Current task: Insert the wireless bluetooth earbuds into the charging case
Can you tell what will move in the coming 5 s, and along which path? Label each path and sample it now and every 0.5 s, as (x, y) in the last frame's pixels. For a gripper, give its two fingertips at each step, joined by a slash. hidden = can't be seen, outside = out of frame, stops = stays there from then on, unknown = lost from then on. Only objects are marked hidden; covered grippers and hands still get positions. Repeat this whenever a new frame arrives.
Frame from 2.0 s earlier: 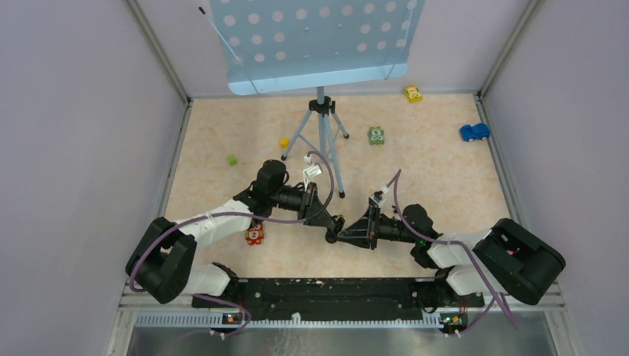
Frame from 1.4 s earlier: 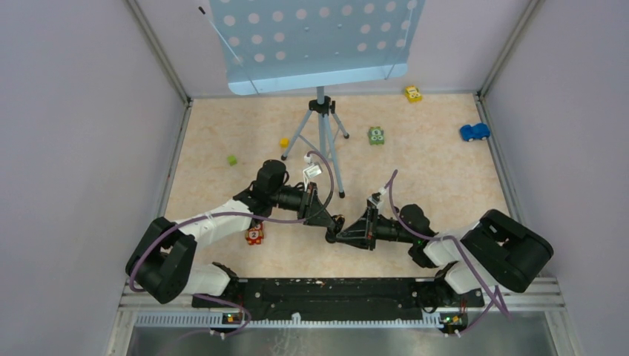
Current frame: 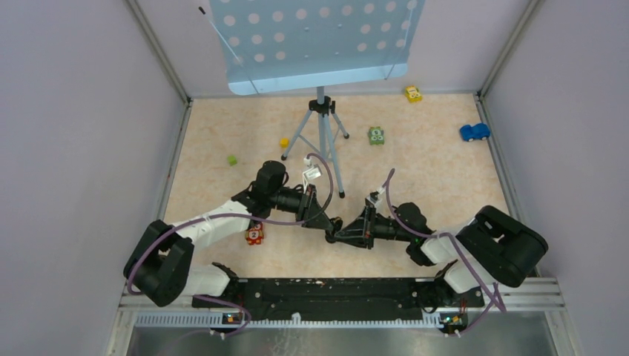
robot's left gripper: (333, 225)/(333, 227) (331, 227)/(332, 230) (331, 229)/(332, 231) (332, 230)/(333, 232) (334, 221)/(336, 221) (336, 216)/(338, 216) stops
robot's right gripper: (334, 236)/(334, 237) (332, 233)/(334, 238) (332, 230)/(337, 242) (338, 231)/(346, 239) (344, 232)/(350, 234) (339, 232)/(344, 233) (338, 230)/(343, 230) (338, 228)/(343, 228) (337, 227)/(342, 227) (339, 223)/(343, 224) (338, 220)/(341, 221)

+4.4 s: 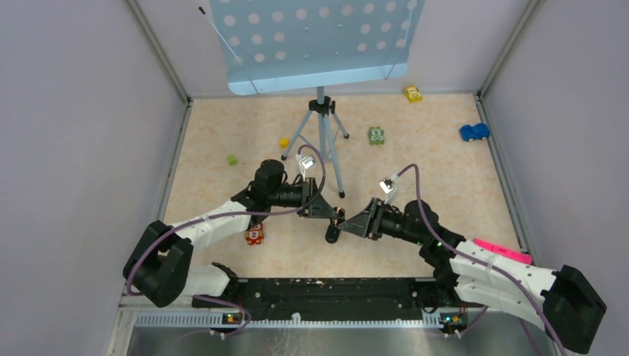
black earbud: hidden hidden hidden hidden (395, 208) (393, 210) (389, 214) (386, 218) (382, 222) stops
robot's right gripper: (339, 225)/(343, 225) (338, 220)/(341, 221) (342, 216)/(351, 217) (386, 204)/(403, 210) (399, 211)/(407, 214) (395, 209)/(401, 212) (395, 208)/(400, 210) (390, 208)/(393, 208) (384, 223)/(387, 223) (387, 225)/(398, 227) (396, 222)/(406, 225)

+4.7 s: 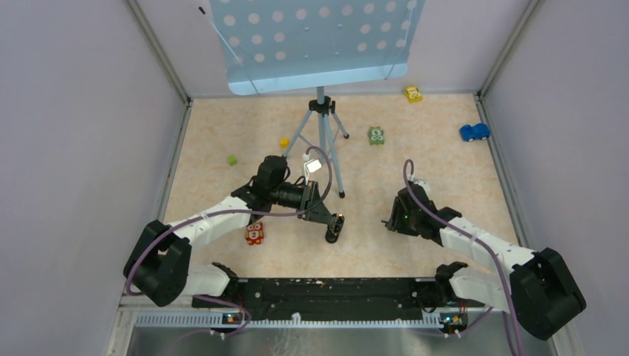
black earbud: (384, 222) (382, 223) (381, 223) (381, 224) (379, 223) (367, 212) (352, 207) (350, 205) stops
robot's right gripper: (389, 225)/(399, 228) (396, 217)/(406, 221) (381, 223)/(390, 227) (380, 220)/(385, 222) (380, 219)/(382, 219) (369, 203)/(371, 203) (353, 201)/(354, 201) stops

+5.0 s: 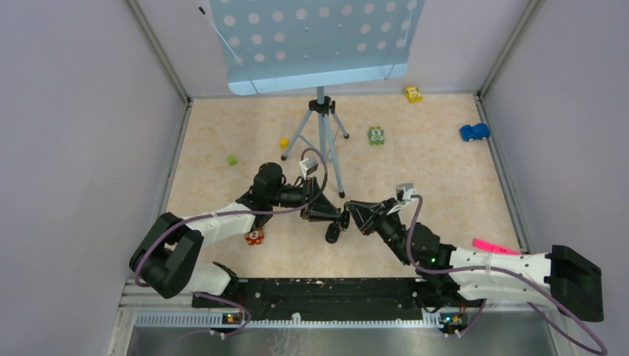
robot's right gripper: (348, 202)/(349, 201) (348, 203)/(349, 203) (348, 206)/(349, 205) (348, 208)/(349, 207) (346, 211)/(347, 210) (341, 214)/(350, 211) (343, 212)/(357, 207) (351, 204)/(357, 203) (359, 208)/(359, 208) (352, 212)/(352, 212) (348, 213)/(348, 213)

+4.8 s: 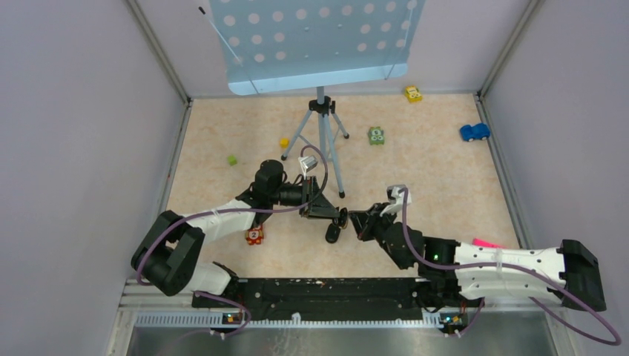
robot's right gripper: (349, 211)/(349, 211) (348, 214)/(348, 214) (359, 206)/(359, 206) (352, 209)/(352, 209) (347, 209)/(347, 209) (346, 212)/(347, 212) (355, 199)/(364, 196) (346, 216)/(353, 209) (345, 218)/(349, 214) stops

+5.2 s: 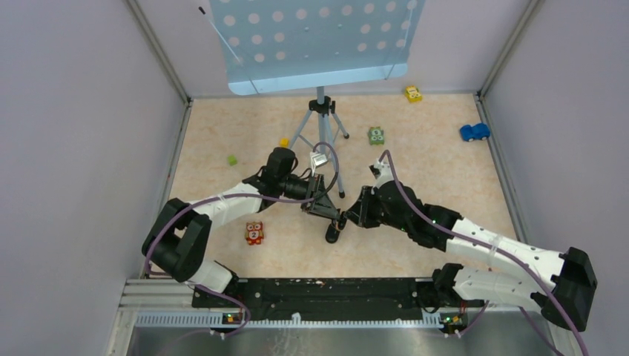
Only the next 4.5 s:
black charging case: (341, 220) (342, 221) (353, 222) (390, 232) (398, 232) stops
robot's left gripper: (338, 217)/(340, 216) (339, 217)/(340, 216) (346, 219)/(348, 218) (391, 230)/(393, 229) (400, 229)/(402, 229) (398, 228)/(402, 228) (379, 225)/(392, 229) (318, 225)/(340, 236) (273, 192)/(300, 195) (276, 193)/(302, 195)
robot's right gripper: (346, 214)/(348, 213) (344, 209)/(353, 209) (378, 203)/(396, 210) (413, 205)/(432, 216) (416, 206)/(436, 218) (417, 207)/(437, 219) (417, 204)/(441, 218) (409, 200)/(437, 211) (383, 210)/(412, 216) (382, 208)/(411, 214)

